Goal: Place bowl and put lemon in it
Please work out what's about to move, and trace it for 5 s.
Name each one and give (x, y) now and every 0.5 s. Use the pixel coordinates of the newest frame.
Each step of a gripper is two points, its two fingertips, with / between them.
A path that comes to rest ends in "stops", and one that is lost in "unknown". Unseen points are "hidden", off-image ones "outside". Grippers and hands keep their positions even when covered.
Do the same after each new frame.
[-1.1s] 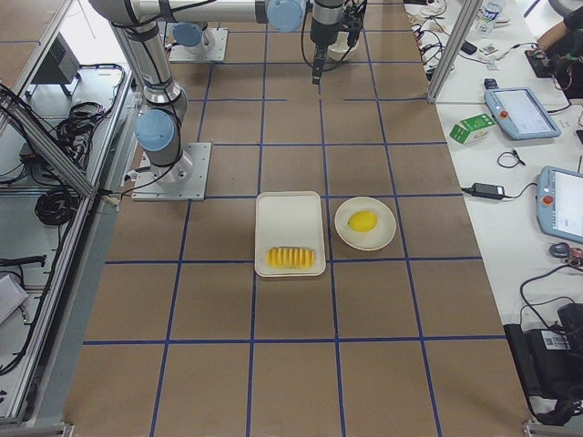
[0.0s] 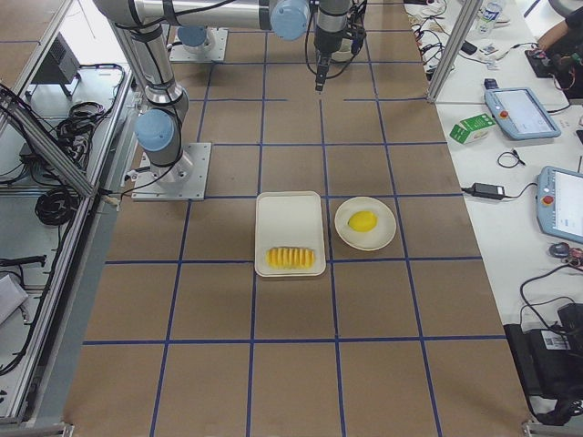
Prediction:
yellow lemon: (363, 221) (363, 221) (363, 221) (363, 221) (363, 221) (362, 221) (361, 220) (361, 219) (358, 208) (351, 160) (346, 126)
white bowl: (342, 47) hidden hidden hidden (342, 46) (341, 47) (337, 58) (333, 69) (329, 79) (325, 87) (325, 88)
right gripper: (319, 91)/(319, 83) (339, 129)/(339, 120) (352, 161)/(351, 151) (363, 192)/(362, 181) (370, 217)/(368, 204) (371, 228)/(368, 214) (369, 228)/(366, 214) (366, 228)/(364, 215) (363, 217)/(361, 204) (355, 169)/(353, 157) (348, 135)/(347, 124)
left gripper: outside outside outside outside (340, 42)/(340, 37) (339, 42)/(339, 39) (334, 53)/(334, 49) (330, 64)/(330, 60) (325, 74)/(325, 70) (322, 80)/(322, 76) (325, 68)/(325, 63)

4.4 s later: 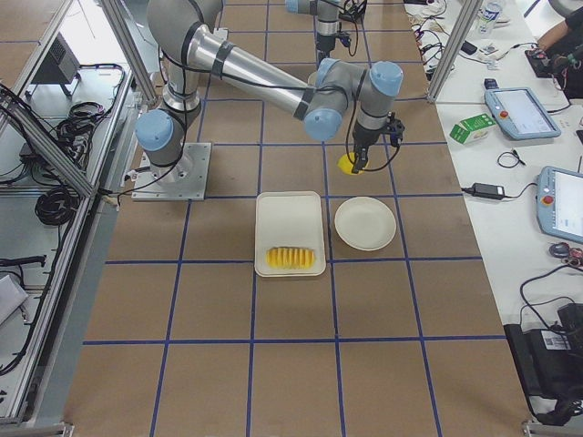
yellow lemon: (352, 164) (347, 129) (342, 95) (336, 85) (330, 82) (325, 82) (325, 87) stops
right gripper: (355, 173)/(353, 161) (349, 139)/(348, 128) (342, 104)/(342, 94) (336, 94)/(336, 84) (329, 90)/(329, 81) (324, 89)/(324, 80) (325, 93)/(325, 84) (328, 92)/(328, 83) (330, 88)/(330, 80) (328, 86)/(327, 77) (322, 86)/(322, 77)
left gripper: (322, 81)/(322, 77) (324, 69)/(324, 65) (327, 57)/(327, 52) (330, 51)/(330, 46) (332, 47)/(332, 41) stops

